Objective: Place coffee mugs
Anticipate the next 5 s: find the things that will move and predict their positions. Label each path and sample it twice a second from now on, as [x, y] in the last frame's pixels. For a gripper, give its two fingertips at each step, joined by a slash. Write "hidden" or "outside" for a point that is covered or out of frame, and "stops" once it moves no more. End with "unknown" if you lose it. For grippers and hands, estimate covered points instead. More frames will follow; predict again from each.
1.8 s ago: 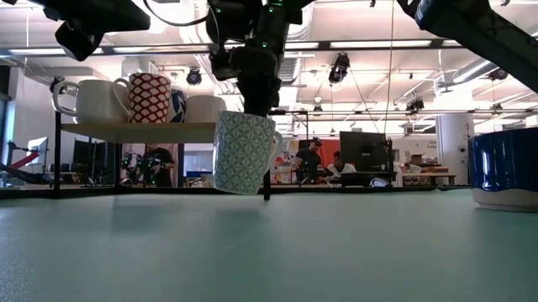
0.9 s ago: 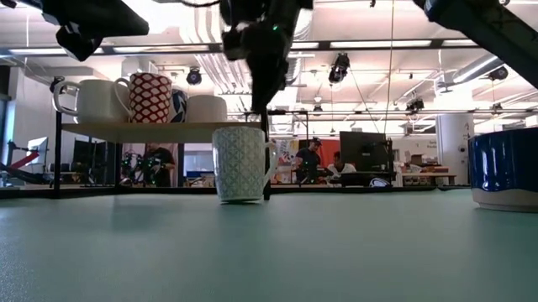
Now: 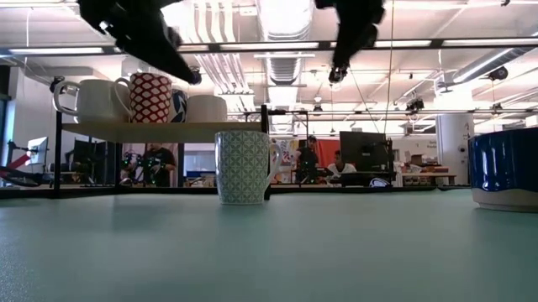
green patterned mug: [245, 167] [245, 167] [245, 167] [245, 167] [242, 167] [239, 152] [239, 102] [228, 82] [232, 88] [236, 93] [238, 97]
robot's left gripper: [193, 82]/[193, 81] [228, 113]/[227, 113] [231, 121]/[226, 124] [234, 130]/[229, 133] [230, 148]/[226, 149] [233, 147]/[233, 147] [233, 94]/[233, 94] [227, 74]/[227, 74] [224, 85]/[224, 85] [232, 85]/[232, 84] [237, 93]/[237, 93]
robot's right gripper: [331, 54]/[332, 59] [380, 75]/[382, 84] [406, 88]/[409, 97] [404, 99]/[406, 107] [404, 99]/[406, 107] [404, 99]/[406, 107] [409, 103]/[410, 110] stops

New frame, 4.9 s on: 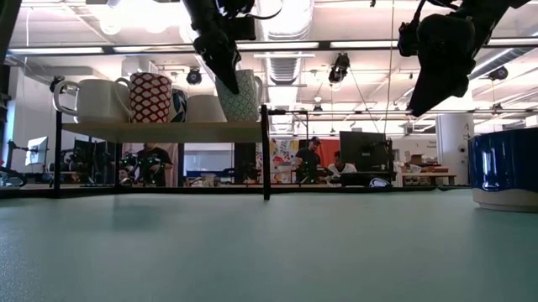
green patterned mug: [239, 97] [235, 96] [234, 97] [234, 97] [232, 97] [238, 96] [242, 102] [245, 107] stops
robot's left gripper: [237, 94]/[237, 94] [236, 87]/[235, 87] [243, 81]/[242, 80] [226, 72]/[224, 70] [225, 83]/[223, 82] [232, 82]/[232, 82] [237, 91]/[237, 91] [240, 97]/[240, 97] [242, 98]/[241, 97] [246, 96]/[245, 96] [247, 95]/[246, 94]

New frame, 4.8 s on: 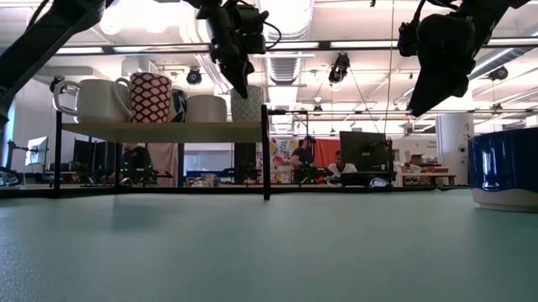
robot's left gripper: [246, 96]/[246, 95] [246, 90]/[244, 89] [230, 64]/[229, 62] [205, 43]/[203, 39] [220, 26]/[216, 20] [242, 25]/[239, 19] [243, 39]/[241, 34] [225, 18]/[222, 11] [197, 27]/[195, 20] stops
robot's right gripper: [407, 102]/[409, 110] [407, 102]/[409, 110] [407, 102]/[409, 110] [407, 102]/[409, 110] [407, 102]/[409, 110] [400, 96]/[402, 104] [414, 84]/[416, 99] [516, 41]/[512, 68] outside outside outside

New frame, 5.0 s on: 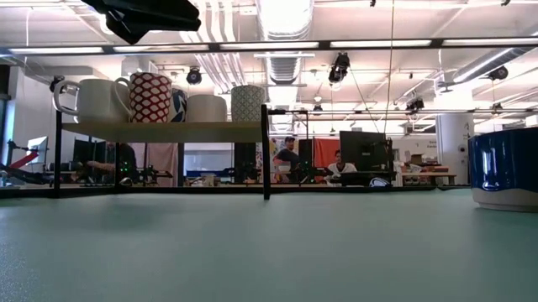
white mug with blue flowers: hidden hidden hidden [461, 94] [380, 121] [294, 152] [276, 164] stops
robot's left gripper: [197, 26]/[195, 19] [197, 26]/[196, 19] [197, 26]/[195, 20] [198, 22]/[196, 15] [200, 12]/[199, 4] [184, 51]/[186, 46] stops
robot's right gripper: outside outside outside [474, 86]/[474, 86] [342, 107]/[341, 107] [278, 129]/[278, 129] [270, 134]/[269, 135] [313, 94]/[311, 101] [449, 89]/[448, 99] [526, 144]/[524, 151] [521, 117]/[519, 127]

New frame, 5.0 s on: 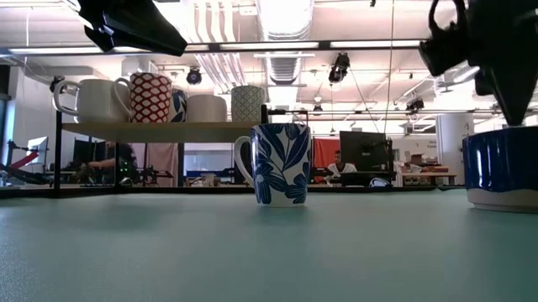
navy mug with ring handle: [530, 169] [530, 169] [532, 169] [496, 160] [431, 159] [373, 165] [352, 168] stops
robot's left gripper: [183, 52]/[184, 48] [183, 53]/[184, 49] [183, 55]/[185, 51] [184, 57]/[186, 53] [184, 56]/[186, 53] [186, 50]/[188, 47] [185, 59]/[187, 55] [179, 41]/[180, 39] outside [154, 18]/[156, 18] [146, 21]/[147, 21]
robot's right gripper: [521, 117]/[519, 127] outside/[536, 134] outside [515, 150]/[514, 151] [415, 157]/[414, 157] [317, 142]/[317, 142] [346, 58]/[336, 75] [297, 73]/[294, 78] [288, 100]/[285, 106] [280, 102]/[276, 107] [281, 113]/[279, 119]

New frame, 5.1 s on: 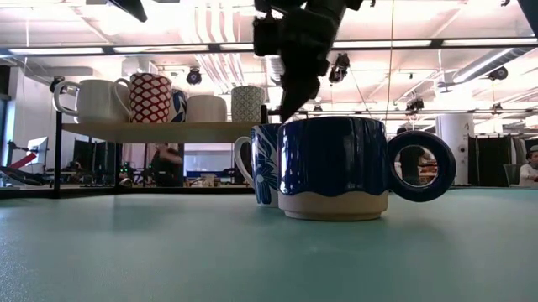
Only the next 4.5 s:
white mug with blue flowers: [277, 164] [277, 164] [274, 164] [245, 153] [229, 156] [225, 159] [224, 162] stops
robot's left gripper: [145, 20]/[147, 20] [137, 21]/[139, 21] [134, 19]/[135, 20] [132, 18]/[133, 18] [132, 18]/[133, 18] [133, 18]/[134, 17] [143, 46]/[143, 46] [183, 62]/[182, 60] [202, 99]/[199, 97] [231, 106]/[229, 105]
robot's right gripper: [271, 105]/[271, 112] [246, 104]/[251, 113] [246, 135]/[249, 138] [228, 115]/[228, 115] [212, 124]/[212, 125] [209, 111]/[212, 117] [247, 58]/[248, 67] [301, 48]/[302, 57] [345, 61]/[345, 72] [382, 72]/[379, 82]

